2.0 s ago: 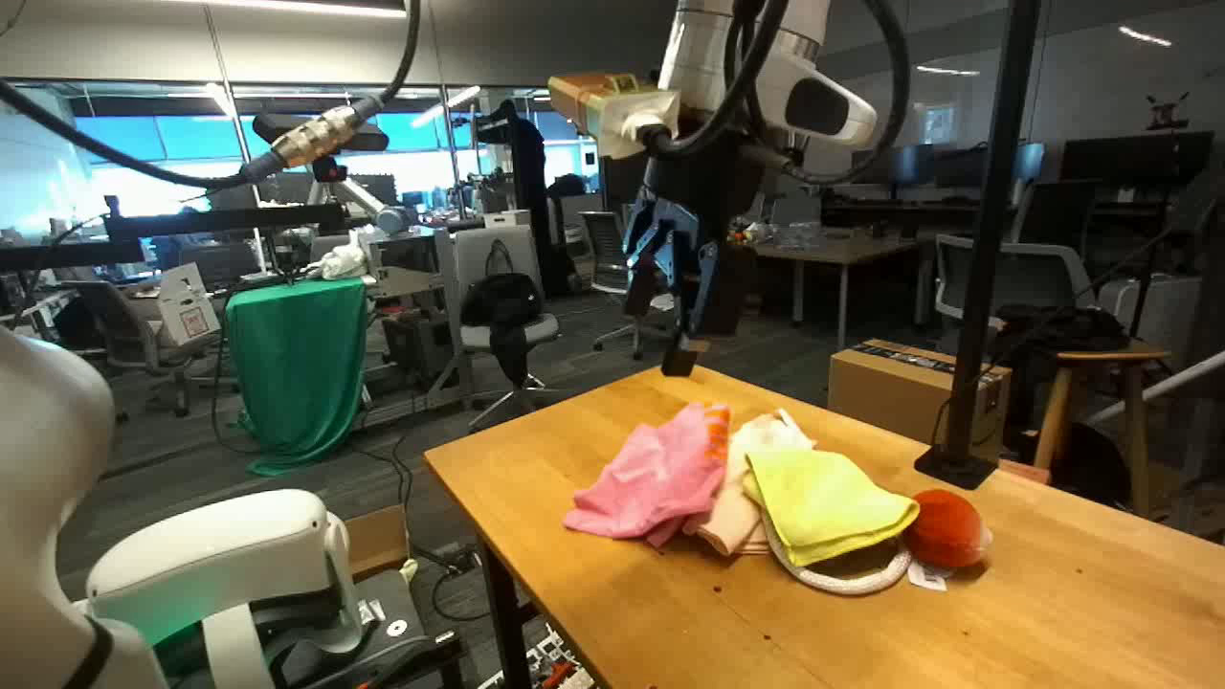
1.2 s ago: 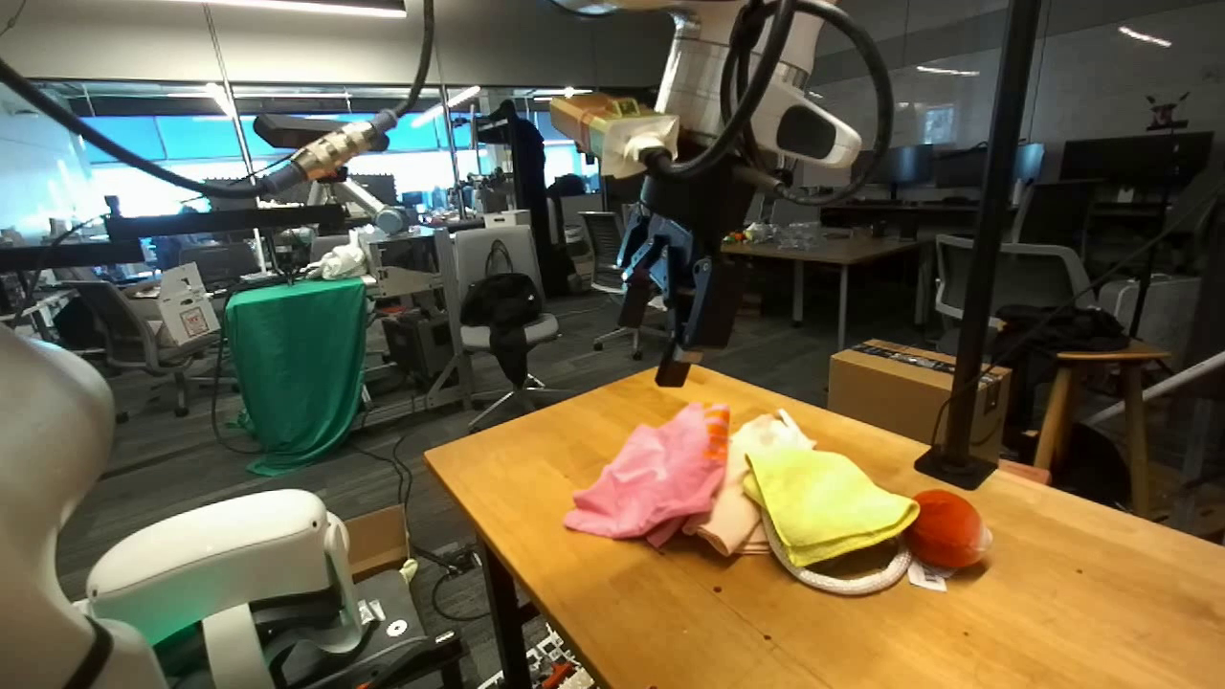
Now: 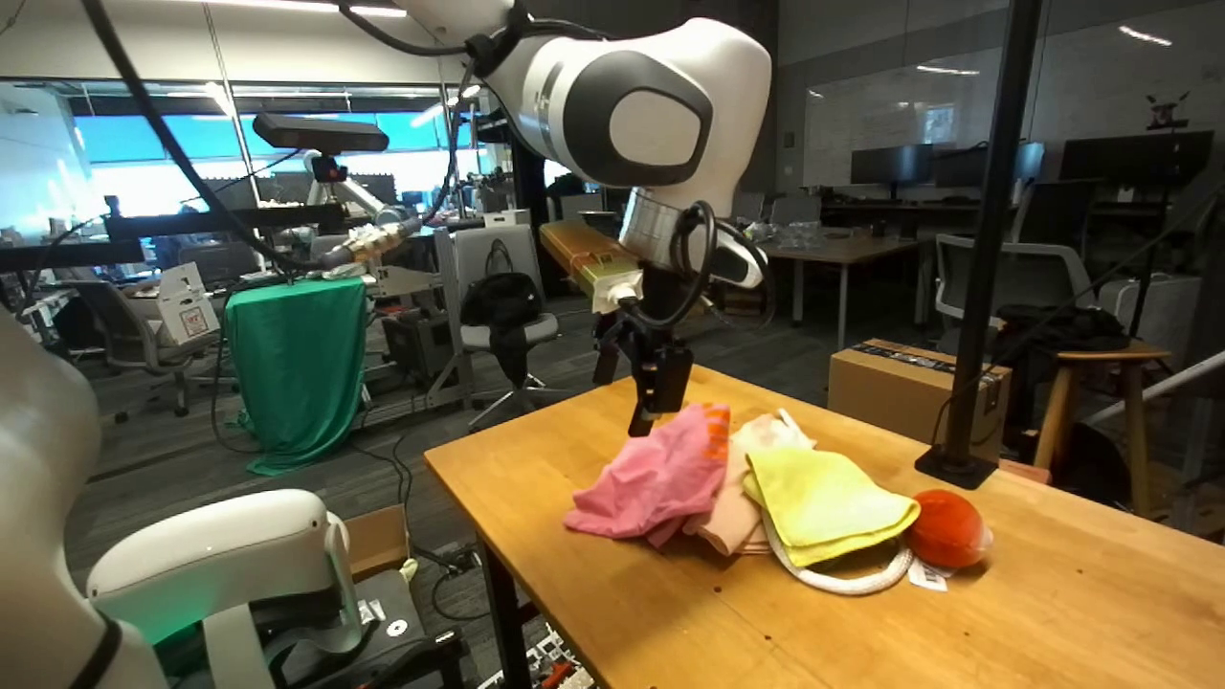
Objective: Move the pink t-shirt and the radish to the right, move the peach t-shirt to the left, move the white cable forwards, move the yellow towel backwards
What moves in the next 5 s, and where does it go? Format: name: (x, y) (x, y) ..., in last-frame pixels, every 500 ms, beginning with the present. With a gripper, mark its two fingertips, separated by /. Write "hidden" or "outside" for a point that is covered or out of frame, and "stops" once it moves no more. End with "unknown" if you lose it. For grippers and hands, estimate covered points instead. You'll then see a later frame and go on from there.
pink t-shirt: (655, 478) (655, 478) (655, 478) (655, 478) (655, 478) (655, 478) (655, 480) (657, 478) (662, 474) (673, 466) (685, 448)
gripper: (640, 434)/(605, 386) (629, 457)/(594, 412) (621, 474)/(588, 430) (619, 483)/(589, 441) (622, 497)/(595, 459) (633, 508)/(607, 471) (633, 515)/(613, 484) (627, 504)/(622, 496) (633, 490)/(631, 486) (656, 451)/(654, 448) (683, 387)/(682, 384)

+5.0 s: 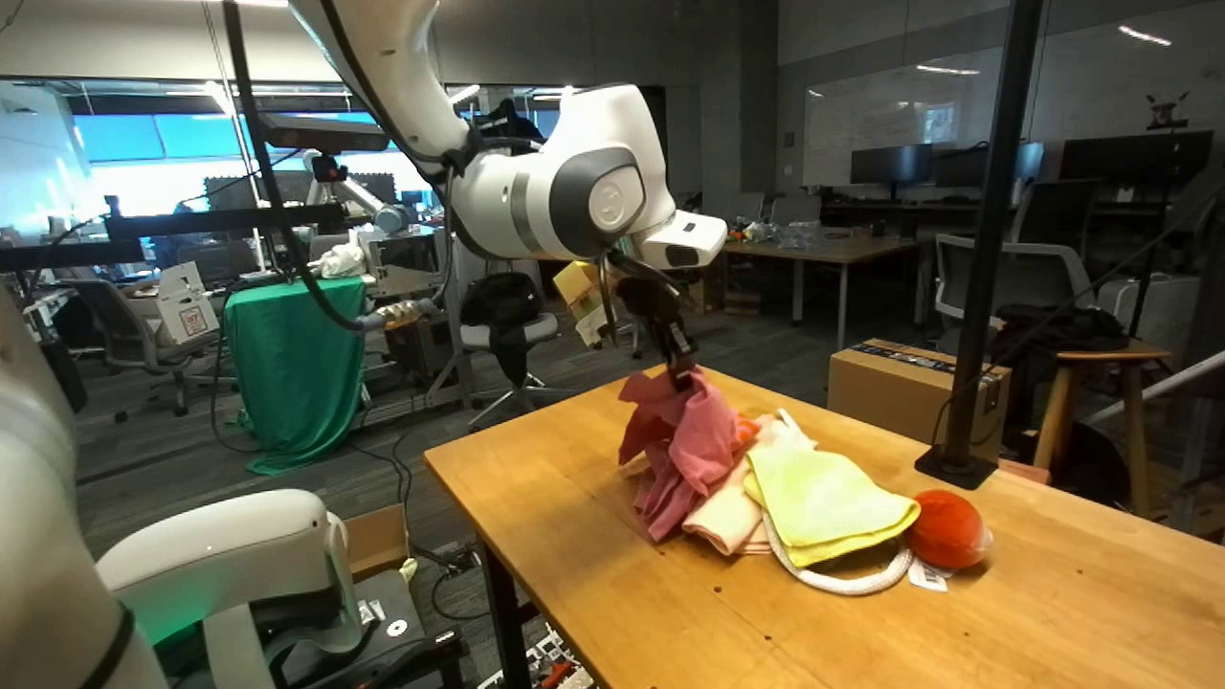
pink t-shirt: (685, 448) (705, 410) (731, 378) (767, 380) (818, 414) (898, 496) (995, 573) (1098, 610) (1169, 612) hidden hidden
gripper: (683, 387)/(682, 384) (713, 326)/(711, 323) (744, 276)/(742, 274) (783, 275)/(781, 272) (836, 297)/(835, 293) (903, 336)/(903, 330) (995, 394)/(997, 386) (1131, 494)/(1135, 484) outside outside (1223, 639)/outside

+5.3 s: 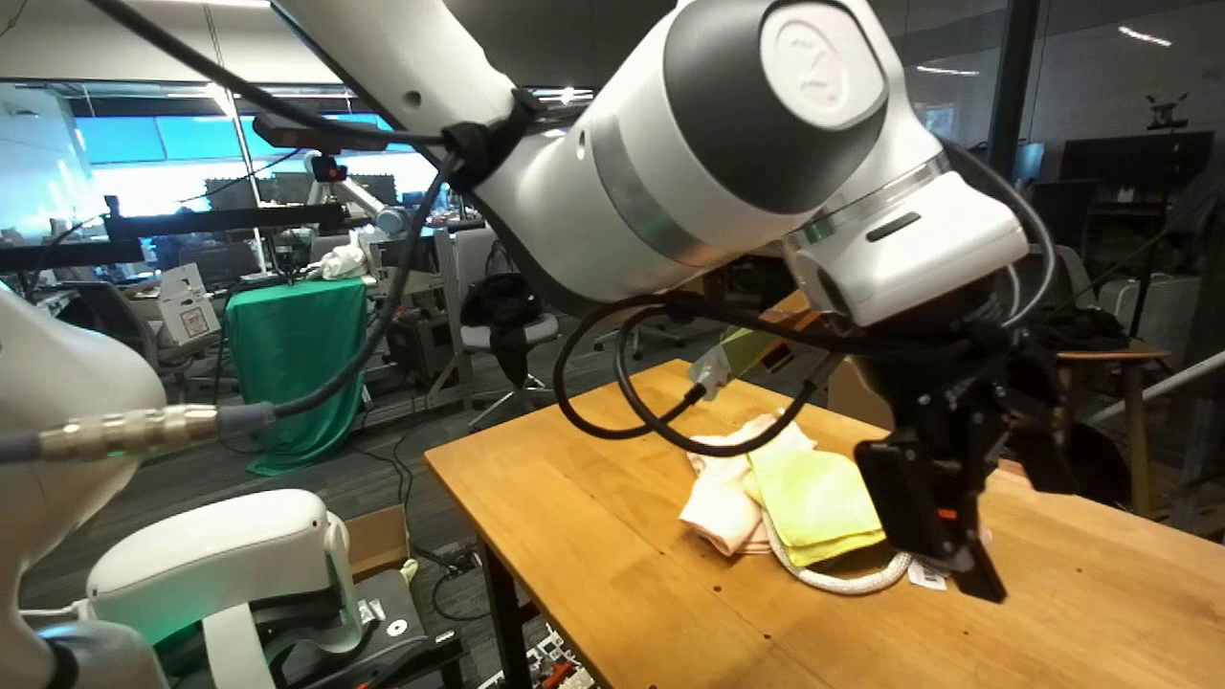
gripper: (1001, 595)/(1065, 496) (826, 507)/(855, 438) (786, 473)/(785, 416) (801, 466)/(788, 417) (852, 469)/(833, 423) (895, 490)/(873, 443) (896, 519)/(876, 471) (906, 533)/(887, 484) (925, 544)/(905, 495) (939, 541)/(919, 493) (960, 550)/(940, 501)

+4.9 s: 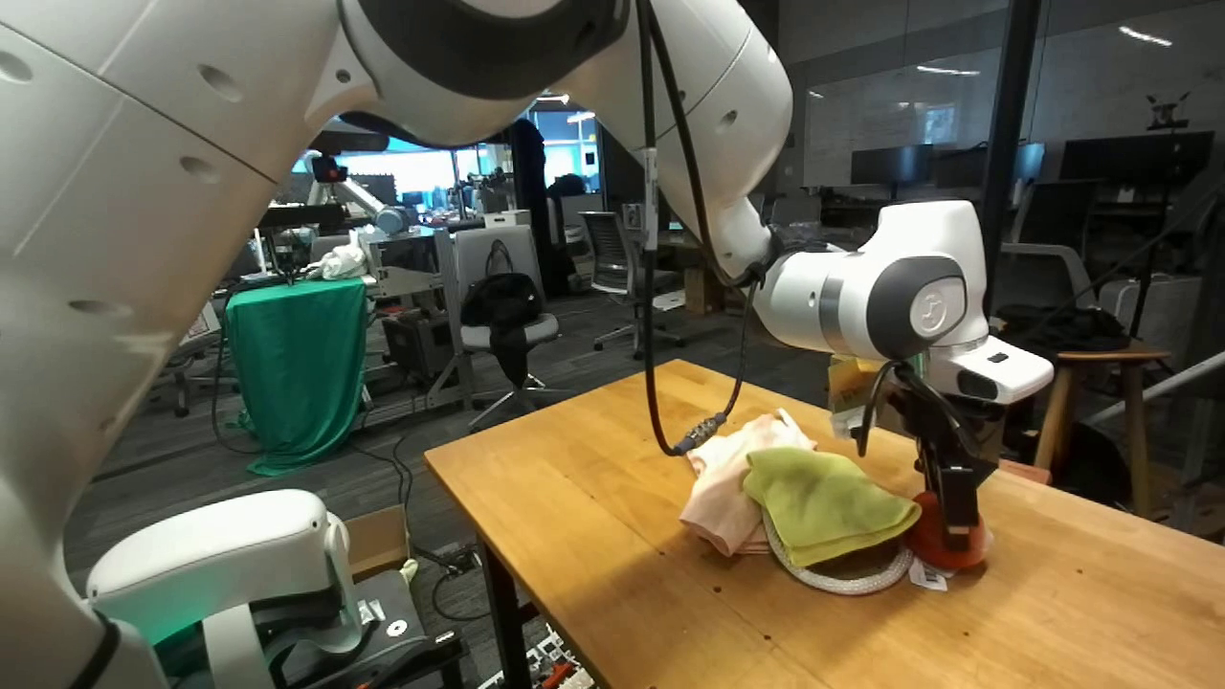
red plush radish with green leaves: (930, 532) (930, 532) (932, 533) (939, 535) (963, 526) (1013, 492) (1067, 467) (1116, 459) (1165, 451) (1187, 547) (1206, 658)
white rope cable: (819, 536) (819, 536) (819, 536) (822, 537) (839, 545) stops
yellow towel: (823, 503) (823, 503) (824, 503) (829, 504) (853, 507) (886, 514) (907, 523) (918, 530) (929, 537) stops
gripper: (958, 548)/(937, 499) (969, 556)/(951, 508) (967, 555)/(956, 522) (968, 547)/(964, 535) (998, 535)/(996, 526) (1057, 489)/(1056, 480) (1111, 443)/(1111, 433) (1195, 411)/(1196, 401) outside outside outside

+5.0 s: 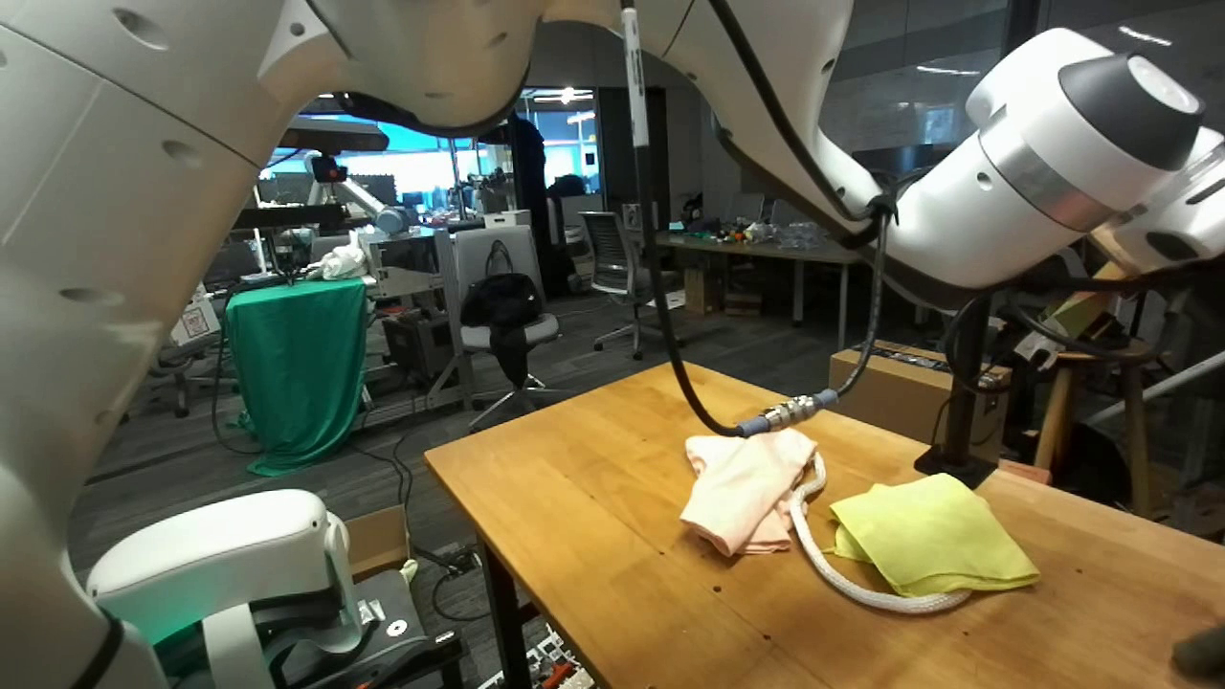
gripper: outside outside (1134, 503)/(1151, 450) (967, 502)/(971, 455) (862, 495)/(849, 451) (812, 478)/(778, 440) (748, 452)/(701, 423) (732, 453)/(674, 436) (749, 448)/(692, 434) (767, 449)/(710, 436) (759, 456)/(719, 446)

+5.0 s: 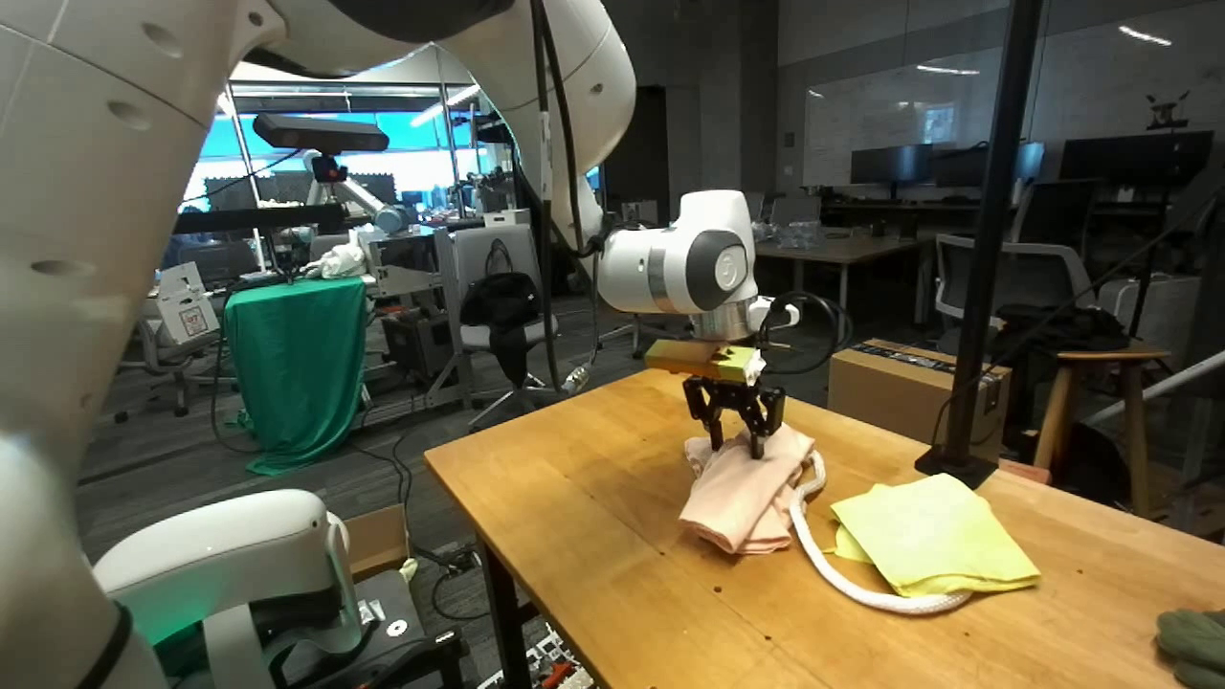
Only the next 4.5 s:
peach t-shirt: (745, 488) (741, 484) (726, 474) (694, 454) (647, 446) (600, 442) (580, 438) (574, 443) (568, 448) (563, 452)
gripper: (759, 456)/(719, 446) (742, 455)/(734, 453) (735, 431)/(730, 430) (701, 394)/(697, 393) (637, 385)/(633, 384) (593, 390)/(589, 388) (567, 388)/(564, 385) (558, 379)/(556, 376) (548, 380)/(546, 376) (541, 398)/(529, 370)

